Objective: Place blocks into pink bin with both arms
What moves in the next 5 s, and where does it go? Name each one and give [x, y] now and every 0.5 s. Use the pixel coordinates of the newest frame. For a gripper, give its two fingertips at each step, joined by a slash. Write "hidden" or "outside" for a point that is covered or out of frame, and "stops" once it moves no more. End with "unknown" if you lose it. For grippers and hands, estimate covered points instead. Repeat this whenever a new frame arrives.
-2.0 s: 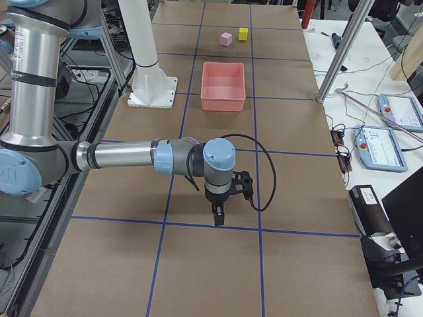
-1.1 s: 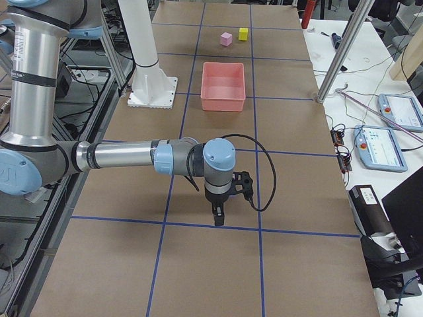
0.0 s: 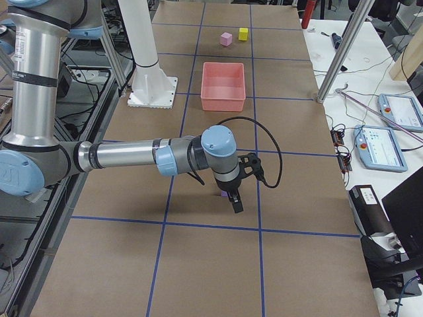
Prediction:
yellow block: [243, 34] [243, 34] [243, 34] [243, 34] [243, 34] [243, 35] [244, 41] [245, 46] [237, 63] [226, 84] [226, 84]
robot's left gripper: outside [249, 9]/[246, 13] [245, 24]/[244, 29] [245, 27]/[243, 33] [244, 31]/[242, 37] [245, 33]/[243, 37] [252, 29]/[251, 33] [249, 41]/[249, 45] [234, 60]/[234, 65] [230, 50]/[227, 58] [244, 22]/[239, 31]
robot's right gripper: [230, 187]/[238, 209] [233, 188]/[242, 209] [234, 189]/[242, 210] [234, 189]/[242, 211] [233, 190]/[242, 212] [233, 190]/[242, 212] [233, 189]/[242, 211] [236, 181]/[241, 203] [237, 162]/[238, 183] [236, 145]/[235, 165] [230, 133]/[226, 150]

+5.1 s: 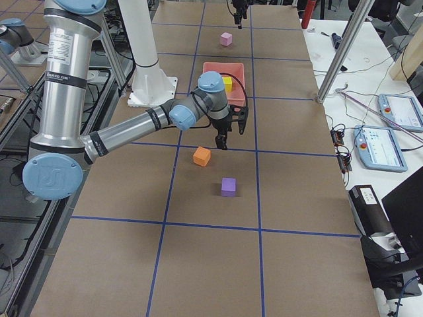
orange block: [202, 157] [202, 157] [202, 157] [202, 157] [204, 151] [208, 143] [217, 123] [229, 95] [230, 96] [232, 96] [236, 96]
robot's left gripper: [245, 20]/[240, 29] [247, 16]/[242, 25] [246, 17]/[241, 26] [246, 17]/[241, 26] [246, 17]/[241, 26] [246, 17]/[241, 26] [246, 17]/[241, 26] [244, 14]/[238, 22] [241, 19]/[234, 25] [236, 20]/[230, 26] [233, 25]/[228, 30]
robot's right gripper: [229, 132]/[225, 149] [218, 133]/[212, 147] [210, 142]/[204, 156] [210, 147]/[204, 161] [206, 151]/[201, 165] [207, 149]/[204, 159] [223, 120]/[220, 129] [234, 87]/[230, 95] [233, 74]/[230, 83] [235, 69]/[234, 80] [247, 75]/[248, 87]

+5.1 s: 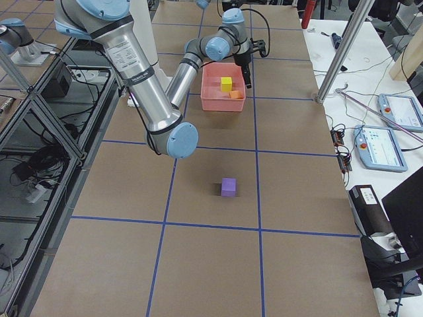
pink block: hidden [226, 39] [226, 39] [226, 39] [226, 40] [227, 39] [232, 36] [227, 44] [221, 64] [214, 89] [213, 96]
robot's left gripper: [233, 26]/[227, 31] [230, 31]/[224, 36] [228, 34]/[222, 39] [227, 36]/[220, 42] [225, 39]/[220, 43] [226, 40]/[222, 43] [231, 36]/[228, 39] [225, 43]/[223, 47] [215, 62]/[214, 66] [214, 65]/[211, 73] [225, 44]/[221, 52]
robot's right gripper: [248, 77]/[250, 89] [253, 89]/[257, 102] [253, 97]/[258, 110] [251, 107]/[256, 121] [250, 114]/[256, 128] [248, 126]/[256, 140] [241, 149]/[250, 165] [232, 176]/[240, 194] [232, 181]/[237, 200] [232, 176]/[236, 195] [229, 172]/[231, 190]

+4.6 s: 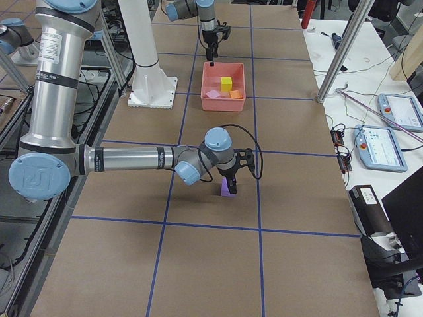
purple block: [228, 187] [228, 187] [228, 187] [229, 188] [236, 164] [244, 138] [252, 112] [245, 94] [234, 80] [224, 87] [220, 89]
robot's left gripper: [216, 59]/[212, 67] [227, 42]/[222, 50] [228, 41]/[223, 49] [228, 41]/[223, 50] [230, 40]/[225, 48] [241, 26]/[236, 34] [246, 11]/[241, 19] [247, 5]/[243, 12] stops
robot's right gripper: [232, 173]/[235, 191] [229, 175]/[230, 193] [230, 177]/[231, 195] [228, 179]/[230, 195] [230, 179]/[231, 191] [243, 151]/[244, 162] [254, 110]/[253, 120] [248, 84]/[247, 93] [236, 76]/[234, 84] [231, 74]/[227, 85] [238, 75]/[236, 86]

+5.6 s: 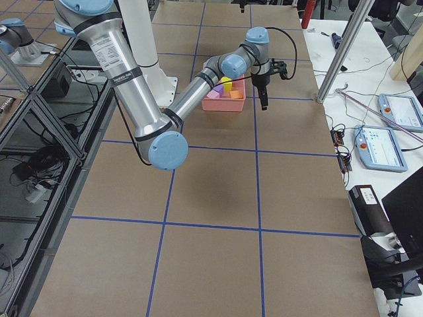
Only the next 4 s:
robot's left gripper: [244, 6]/[242, 13] [238, 0]/[236, 5] outside/[232, 0] outside stops
robot's right gripper: [261, 97]/[264, 110] [266, 132]/[273, 148] [252, 173]/[260, 193] [233, 198]/[238, 220] [229, 203]/[233, 227] [227, 205]/[231, 228] stops

